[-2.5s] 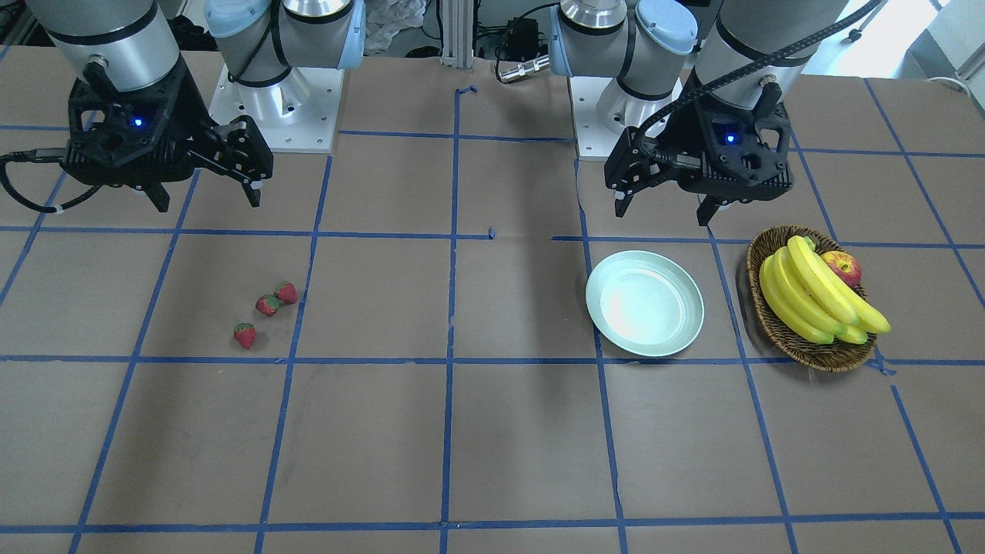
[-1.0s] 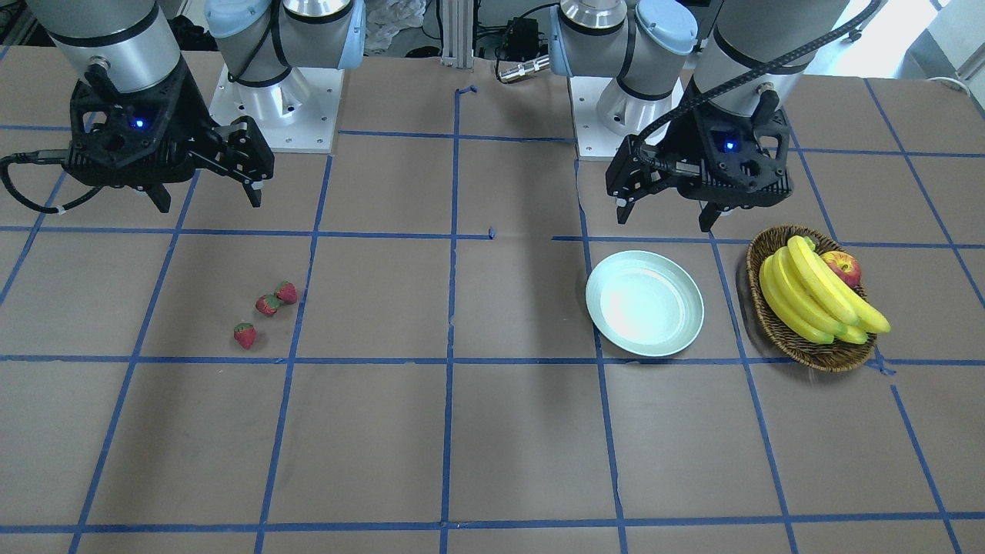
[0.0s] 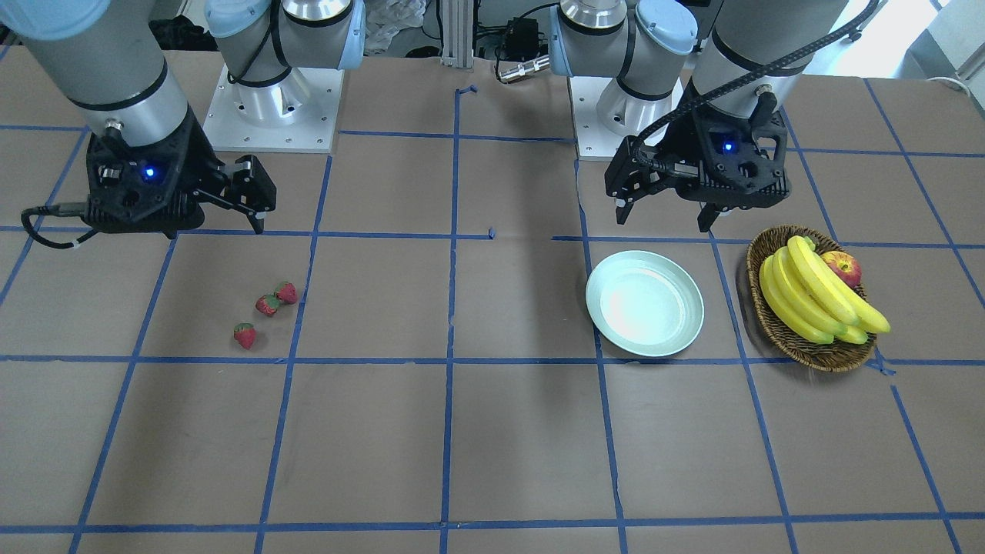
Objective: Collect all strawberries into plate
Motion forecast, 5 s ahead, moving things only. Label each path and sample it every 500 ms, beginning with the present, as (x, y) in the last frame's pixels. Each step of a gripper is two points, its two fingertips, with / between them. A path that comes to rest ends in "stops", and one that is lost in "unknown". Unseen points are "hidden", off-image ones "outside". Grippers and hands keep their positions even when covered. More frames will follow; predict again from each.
red strawberry: (245, 334) (245, 334) (245, 334) (244, 335) (241, 337) (239, 340) (258, 341) (351, 339) (442, 336) (498, 308) (502, 306)
robot's right gripper: (257, 240)/(179, 244) (249, 299)/(179, 300) (267, 323)/(206, 323) (269, 331)/(213, 329) (268, 331)/(214, 330) (259, 334)/(228, 333) (248, 344)/(228, 343) (305, 353)/(285, 350) (450, 335)/(431, 331) (508, 304)/(490, 301) (515, 301)/(485, 296)

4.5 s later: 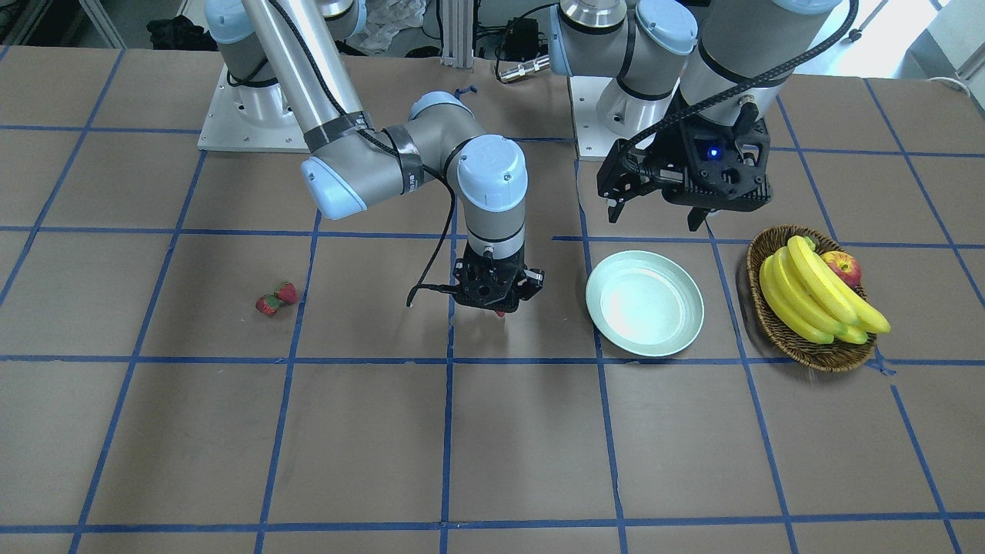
red strawberry: (268, 305) (268, 305) (268, 305) hidden hidden hidden hidden hidden hidden hidden (454, 288)
robot's right gripper: (509, 304)/(491, 301) (516, 301)/(484, 295) (479, 308)/(426, 297) (359, 355)/(306, 335) (265, 349)/(212, 329) (277, 329)/(236, 302) (283, 323)/(245, 295) (277, 318)/(257, 304) (268, 325)/(253, 314) (329, 338)/(311, 331) (451, 301)/(433, 298)

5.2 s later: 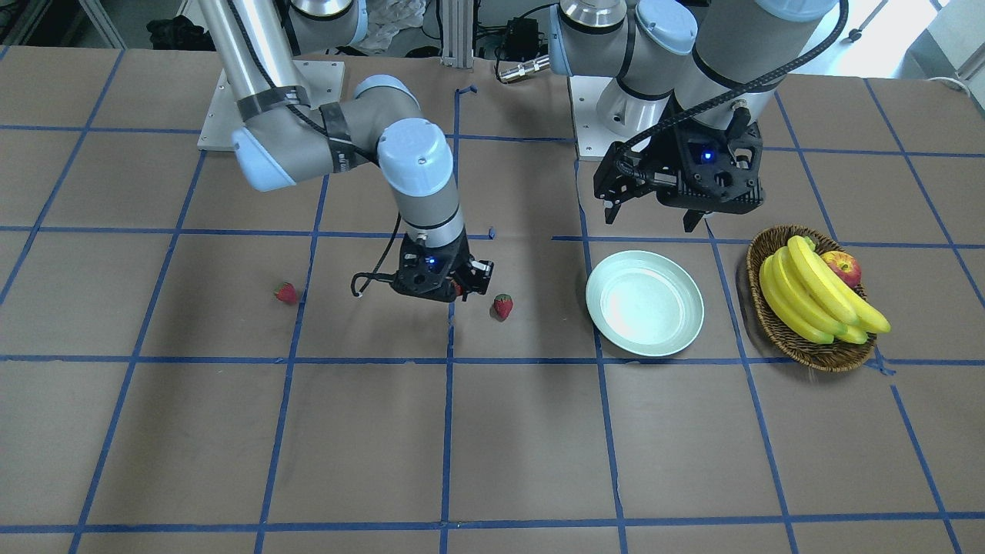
red strawberry: (454, 288) hidden hidden hidden (491, 252) stops
red strawberry: (286, 292) (286, 292) (286, 292) (286, 292) (286, 292) hidden hidden (280, 303) (348, 318) (444, 315) hidden
robot's right gripper: (478, 289)/(460, 286) (487, 268)/(468, 266) (496, 265)/(456, 261) (456, 281)/(403, 270) (337, 314)/(284, 298) (301, 300)/(248, 293) (305, 293)/(259, 288) (292, 301)/(273, 299) (353, 325)/(334, 322) (460, 311)/(441, 308) (524, 318)/(505, 316)

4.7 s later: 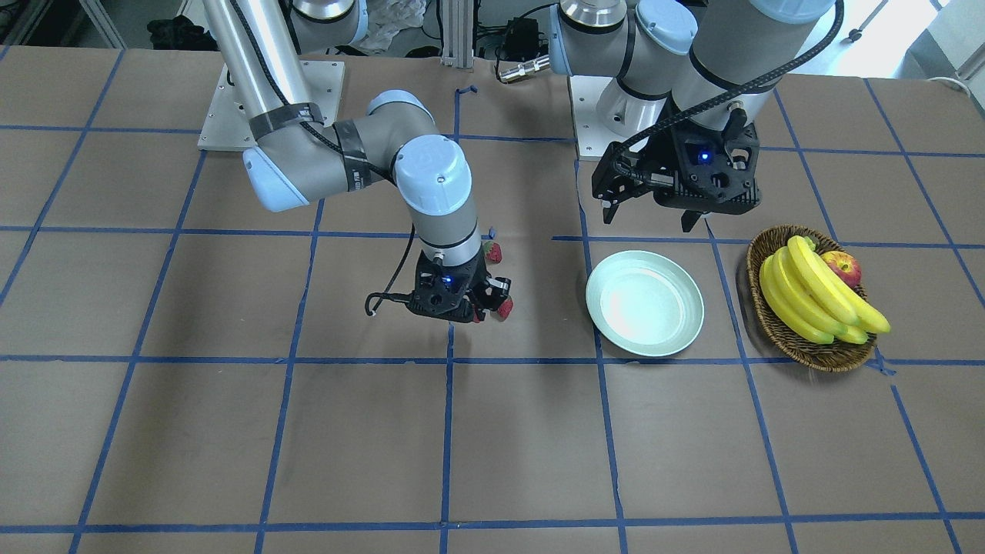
red strawberry: (479, 312) hidden (531, 325) stops
robot's right gripper: (480, 314)/(461, 311) (536, 316)/(517, 313) (548, 311)/(524, 308) (545, 305)/(492, 299) (432, 329)/(373, 319) (302, 315)/(241, 314) (243, 292)/(174, 292) (209, 241)/(129, 242) (207, 216)/(123, 218) (237, 202)/(154, 207) (251, 199)/(171, 204)

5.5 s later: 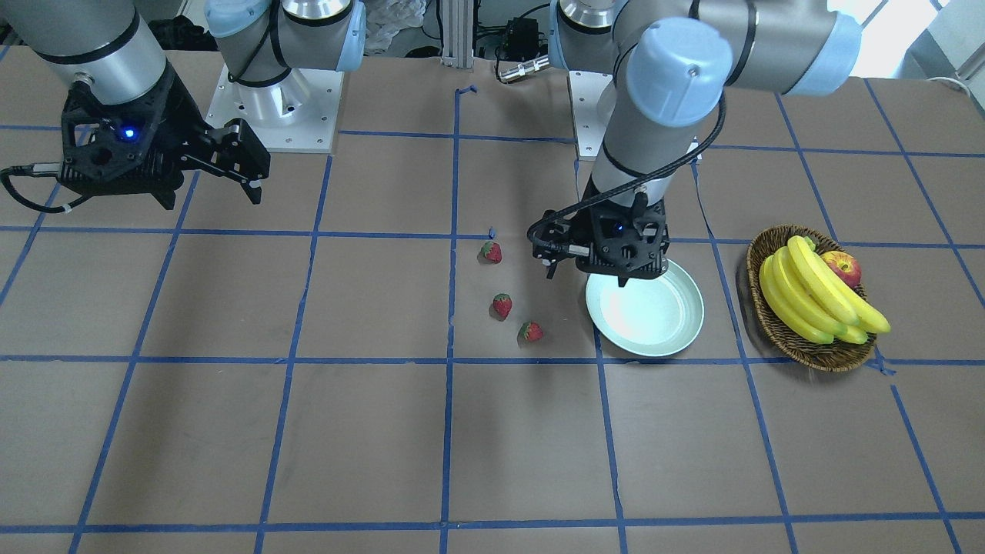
red strawberry: (529, 332) hidden hidden hidden hidden hidden (620, 300) hidden hidden (630, 303) (630, 303)
robot's left gripper: (623, 278)/(557, 271) (586, 311)/(528, 312) (577, 330)/(524, 336) (562, 334)/(520, 337) (552, 338)/(531, 339) (583, 326)/(560, 328) (635, 298)/(614, 299) (643, 302)/(612, 301) (616, 305)/(561, 307) (547, 304)/(494, 307) (527, 309)/(488, 311)

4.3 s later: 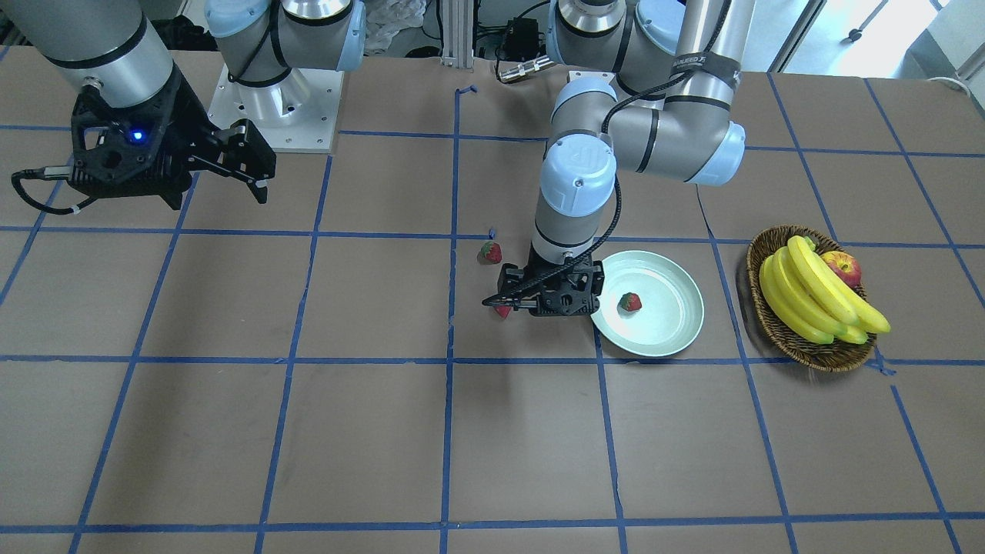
red strawberry: (502, 306) hidden hidden hidden hidden hidden hidden hidden (673, 329) stops
robot's left gripper: (575, 304)/(521, 307) (535, 306)/(485, 309) (521, 310)/(492, 312) (523, 313)/(505, 314) (616, 324)/(597, 324) (654, 309)/(636, 308) (667, 312)/(621, 310) (594, 301)/(539, 303) (527, 275)/(475, 278) (516, 260)/(470, 262) (505, 262)/(482, 263)

